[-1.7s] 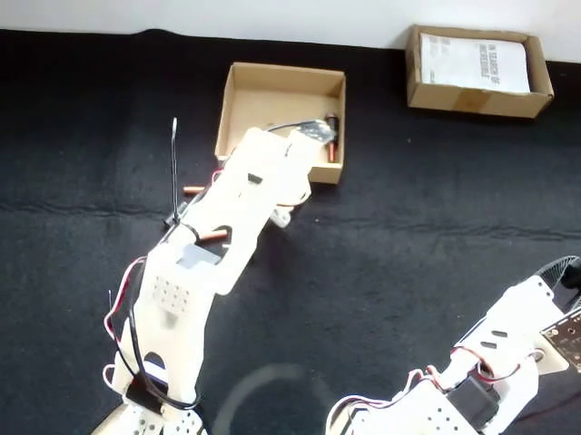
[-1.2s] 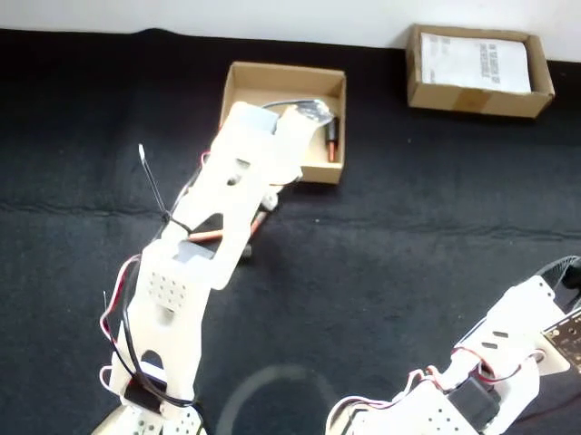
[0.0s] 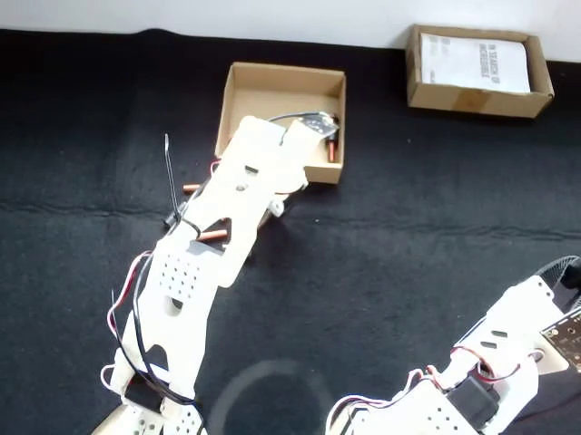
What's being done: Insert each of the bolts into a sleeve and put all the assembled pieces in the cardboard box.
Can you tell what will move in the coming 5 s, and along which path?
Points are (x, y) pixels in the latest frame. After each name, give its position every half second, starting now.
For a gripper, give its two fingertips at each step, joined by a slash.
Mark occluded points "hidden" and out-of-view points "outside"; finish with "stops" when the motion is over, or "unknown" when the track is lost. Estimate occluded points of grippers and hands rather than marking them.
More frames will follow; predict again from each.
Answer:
copper bolt: (264, 217) (263, 181) (263, 146) (286, 110) (332, 123) (289, 161) (240, 203) (267, 231) (308, 205) (310, 184) (310, 158)
black sleeve: (573, 275) (508, 242) (443, 210) (385, 204) (341, 222) (333, 229) (332, 231) (332, 231) (332, 231) (333, 227) (333, 220)
left gripper: (260, 201)/(274, 215) (260, 161)/(277, 172) (261, 121)/(279, 130) (280, 102)/(301, 109) (323, 120)/(345, 134) (280, 153)/(306, 168) (232, 189)/(260, 205) (262, 218)/(281, 234) (303, 190)/(323, 206) (304, 173)/(325, 184) (304, 153)/(326, 159)
right gripper: (572, 257)/(579, 276) (501, 228)/(518, 243) (429, 199)/(456, 209) (369, 197)/(397, 202) (326, 220)/(354, 218) (318, 227)/(345, 224) (318, 227)/(345, 227) (318, 227)/(345, 227) (318, 227)/(345, 227) (318, 223)/(345, 222) (318, 216)/(345, 215)

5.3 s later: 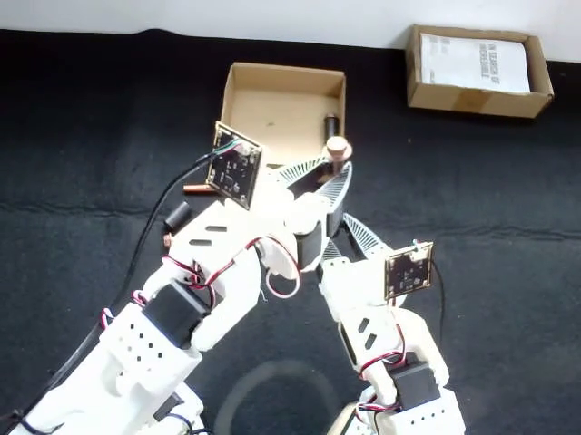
copper bolt: (335, 160) (335, 169) (335, 177) (336, 189) (339, 208) (343, 213) (346, 217) (345, 234) (380, 194) (365, 139) (349, 84)
black sleeve: (333, 220) (333, 220) (333, 220) (334, 220) (338, 220) (341, 220) (344, 221) (344, 240) (378, 200) (363, 145) (348, 90)
left gripper: (327, 158)/(350, 164) (327, 165)/(349, 172) (327, 173)/(348, 180) (327, 182)/(348, 192) (326, 199)/(347, 215) (314, 208)/(337, 231) (292, 215)/(304, 223) (183, 205)/(190, 207) (145, 237)/(158, 240) (145, 247)/(158, 250) (145, 257)/(159, 260)
right gripper: (318, 216)/(345, 215) (318, 216)/(345, 215) (319, 216)/(346, 215) (320, 215)/(347, 215) (324, 215)/(351, 214) (327, 214)/(355, 214) (330, 213)/(359, 214) (330, 235)/(357, 235) (362, 188)/(393, 192) (348, 137)/(377, 140) (334, 87)/(362, 88)

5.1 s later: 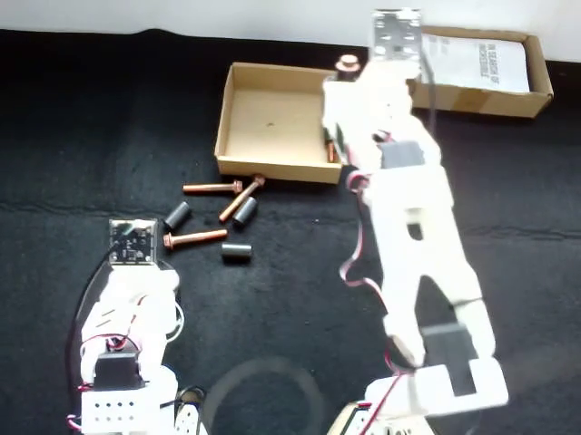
copper bolt: (346, 73) (310, 83) (285, 109) hidden hidden hidden hidden (273, 149) stops
black sleeve: (345, 79) hidden hidden hidden hidden hidden hidden (280, 157) stops
left gripper: (145, 259)/(159, 262) (138, 257)/(152, 260) (138, 257)/(152, 260) (137, 257)/(151, 260) (133, 257)/(147, 260) (131, 258)/(144, 260) (128, 258)/(141, 261) (126, 259)/(139, 261) (85, 275)/(97, 273) (59, 293)/(71, 289) (62, 291)/(74, 288)
right gripper: (331, 77)/(359, 77) (300, 90)/(323, 87) (281, 121)/(301, 117) (278, 140)/(304, 134) (261, 156)/(291, 146) (249, 188)/(275, 170) (240, 223)/(261, 198) (231, 258)/(246, 226) (227, 262)/(239, 236) (227, 256)/(234, 237) (255, 217)/(266, 203)

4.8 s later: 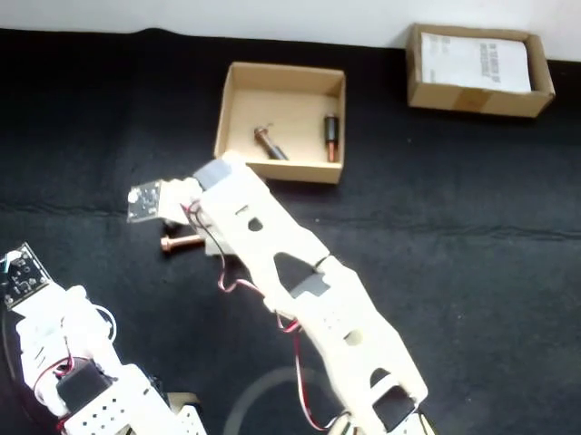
black sleeve: hidden hidden hidden (481, 40) (528, 53) (490, 179) (450, 251) (432, 271) (420, 273) (412, 267) (408, 268)
left gripper: (60, 292)/(72, 288) (65, 290)/(77, 287) (73, 289)/(84, 285) (91, 286)/(103, 284) (113, 275)/(125, 276) (132, 252)/(148, 258) (143, 231)/(163, 244) (138, 212)/(162, 230) (135, 196)/(161, 215) (148, 198)/(174, 216) (167, 227)/(192, 230)
right gripper: (225, 251)/(232, 232) (300, 167)/(316, 158) (374, 90)/(399, 91) (447, 43)/(481, 47) (505, 36)/(548, 47) (469, 163)/(508, 173) (433, 238)/(465, 246) (417, 260)/(446, 266) (405, 263)/(433, 269) (397, 258)/(426, 262) (393, 259)/(421, 265)

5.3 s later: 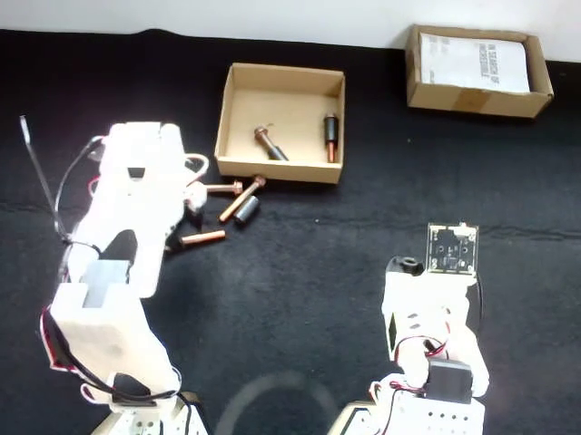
black sleeve: (408, 268) (407, 272) (407, 272) (407, 272) (406, 268) (410, 243) (393, 228) (370, 217) (361, 213) stops
copper bolt: (193, 240) (193, 240) (194, 242) (195, 243) (192, 252) (204, 230) (235, 180) (270, 126) (313, 123) (361, 153) (369, 167)
left gripper: (172, 248)/(199, 227) (167, 250)/(192, 229) (172, 251)/(192, 234) (179, 249)/(190, 235) (180, 244)/(193, 237) (195, 215)/(212, 215) (227, 169)/(245, 172) (261, 121)/(282, 126) (304, 120)/(326, 126) (353, 150)/(376, 158) (362, 162)/(383, 170)
right gripper: (393, 259)/(421, 265) (392, 264)/(420, 268) (392, 264)/(420, 268) (392, 264)/(420, 268) (391, 260)/(420, 265) (396, 232)/(424, 237) (380, 216)/(406, 220) (358, 205)/(383, 206) (347, 203)/(372, 202) stops

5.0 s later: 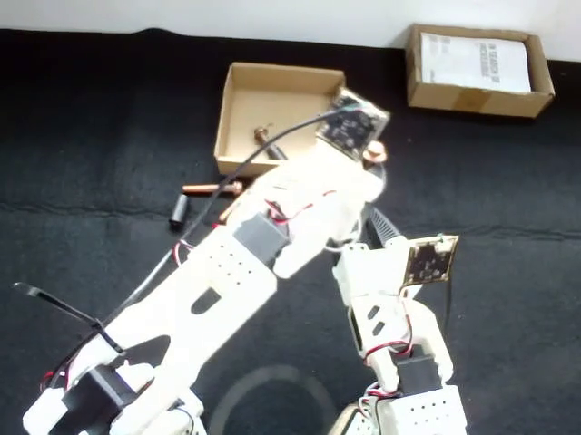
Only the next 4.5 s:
copper bolt: (369, 167) (367, 166) (365, 165) (365, 165) (368, 167) (367, 179) (357, 200) (351, 212) stops
left gripper: (362, 162)/(383, 170) (360, 161)/(381, 169) (357, 160)/(378, 168) (357, 160)/(378, 167) (361, 161)/(382, 169) (359, 175)/(380, 183) (346, 194)/(373, 210) (330, 201)/(363, 226) (288, 198)/(297, 203) (189, 211)/(200, 215)

